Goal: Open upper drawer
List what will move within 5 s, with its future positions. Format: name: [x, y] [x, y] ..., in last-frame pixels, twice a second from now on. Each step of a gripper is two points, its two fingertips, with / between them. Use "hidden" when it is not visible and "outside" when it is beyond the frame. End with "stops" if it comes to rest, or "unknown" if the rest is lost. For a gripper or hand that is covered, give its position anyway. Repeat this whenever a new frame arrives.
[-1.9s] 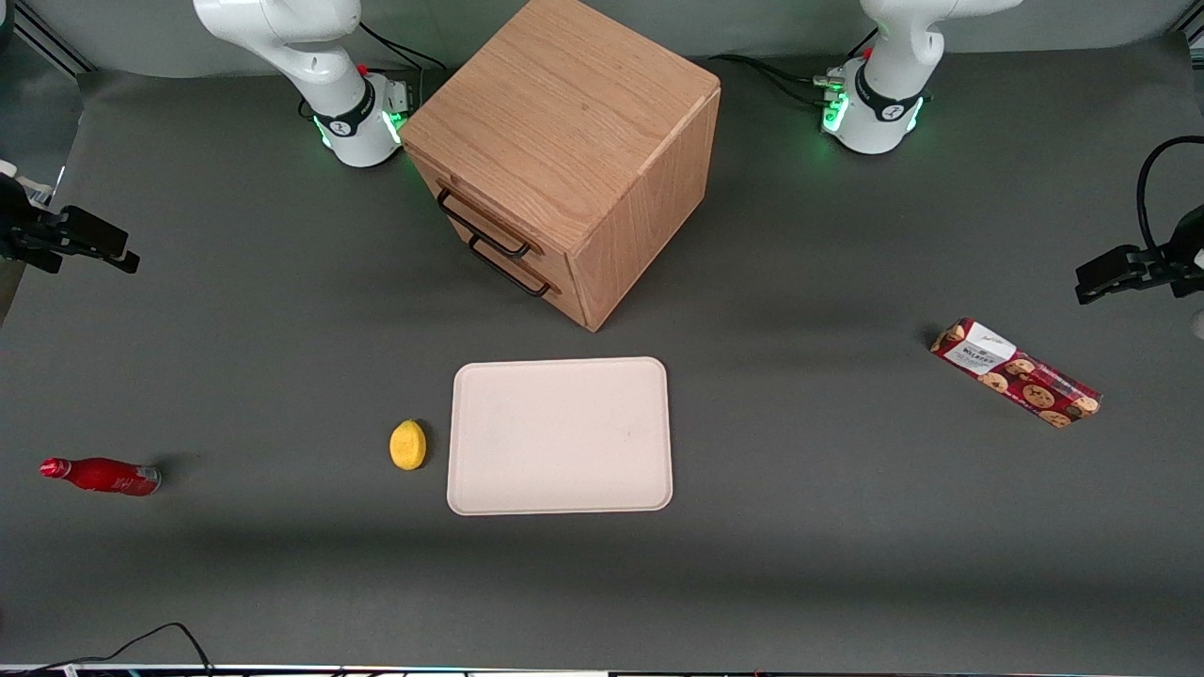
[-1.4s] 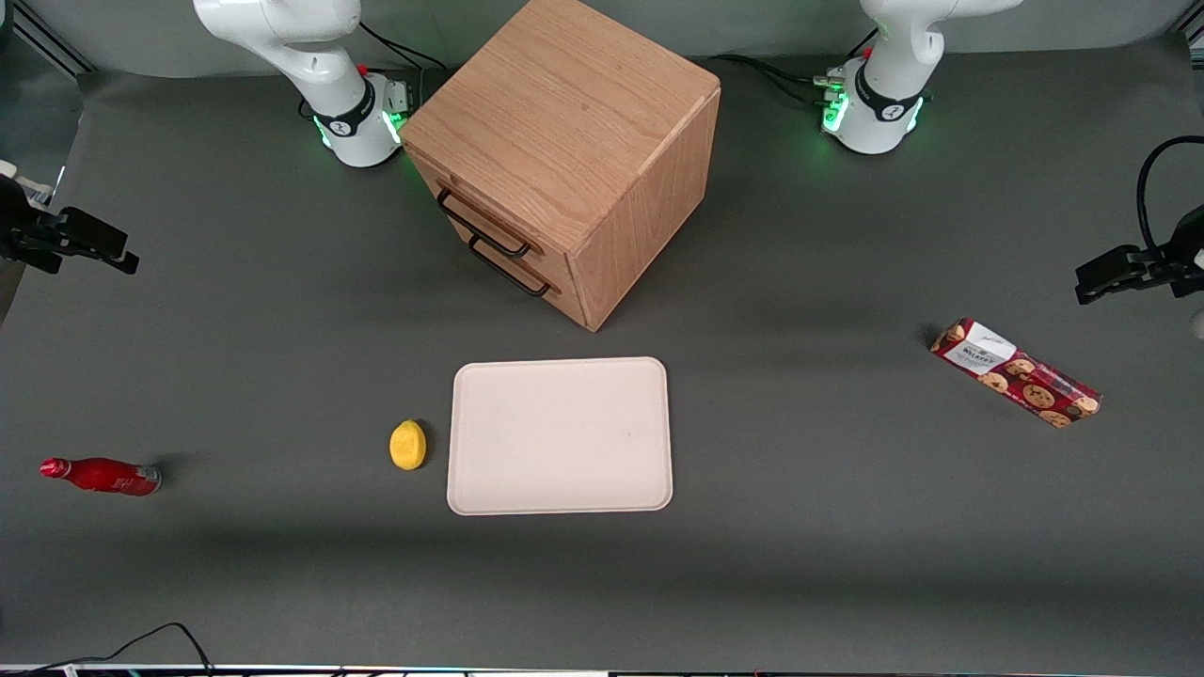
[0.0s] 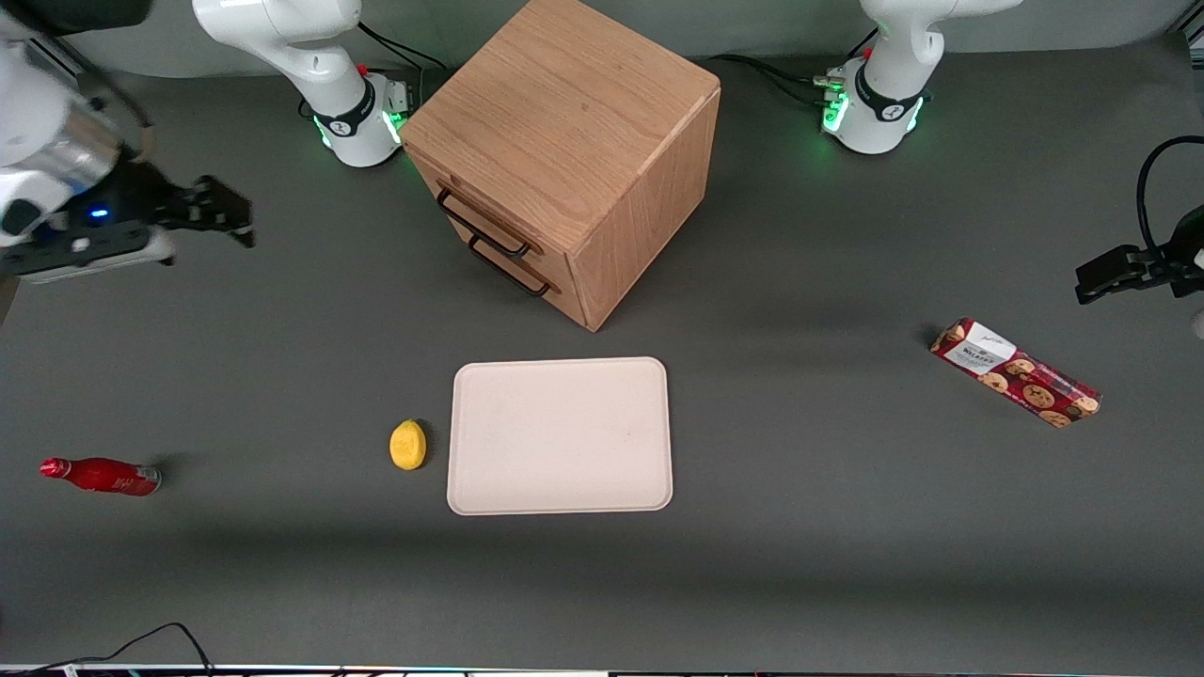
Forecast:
gripper: [176, 258]/[250, 242] [325, 221]/[392, 185] [372, 218]/[433, 178] [397, 238]/[451, 199] [408, 252]/[453, 209] [433, 257]/[471, 213] [440, 259]/[477, 216] [449, 264]/[484, 222] [454, 272]/[490, 231] [456, 277]/[491, 236] [445, 289]/[479, 247]

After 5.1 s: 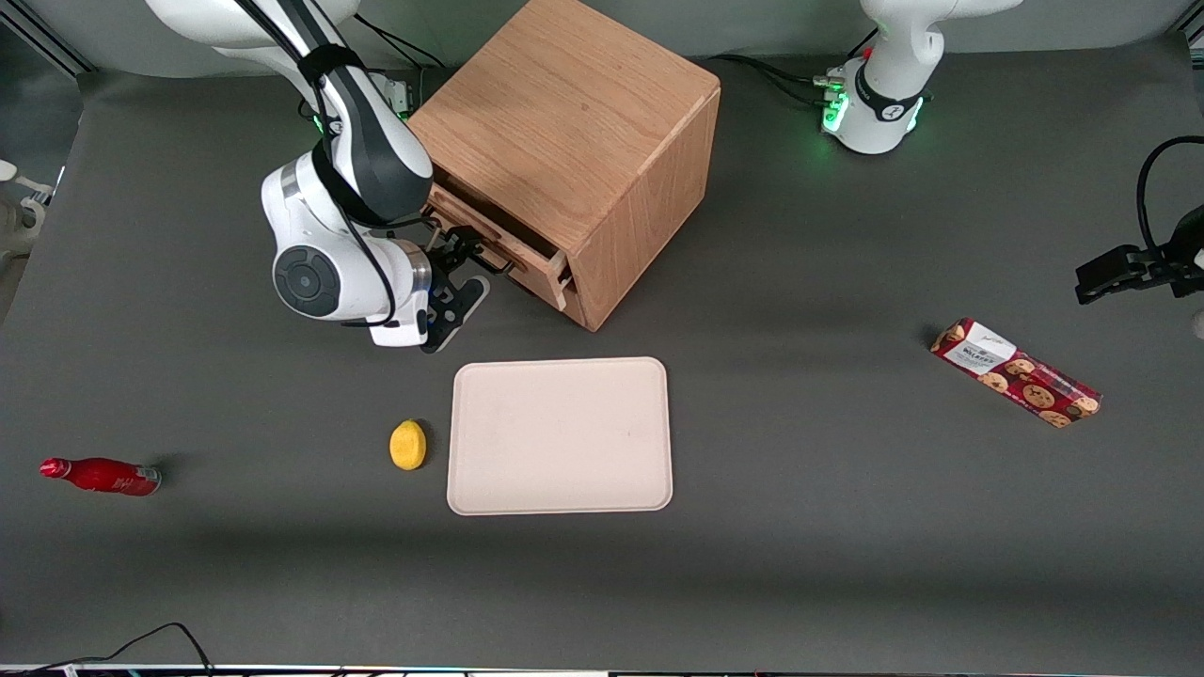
upper wooden drawer with black handle: [532, 173] [509, 198] [490, 218] [471, 240] [456, 256] [444, 270] [436, 280] stops
gripper: [444, 291]/[477, 249] [423, 315]/[455, 274] [407, 339]/[438, 297] [384, 359]/[415, 316] [362, 374]/[393, 331] [350, 388]/[381, 345] [341, 397]/[371, 354] [338, 398]/[369, 354] [301, 393]/[335, 345] [235, 334]/[293, 306] [180, 271]/[246, 268]

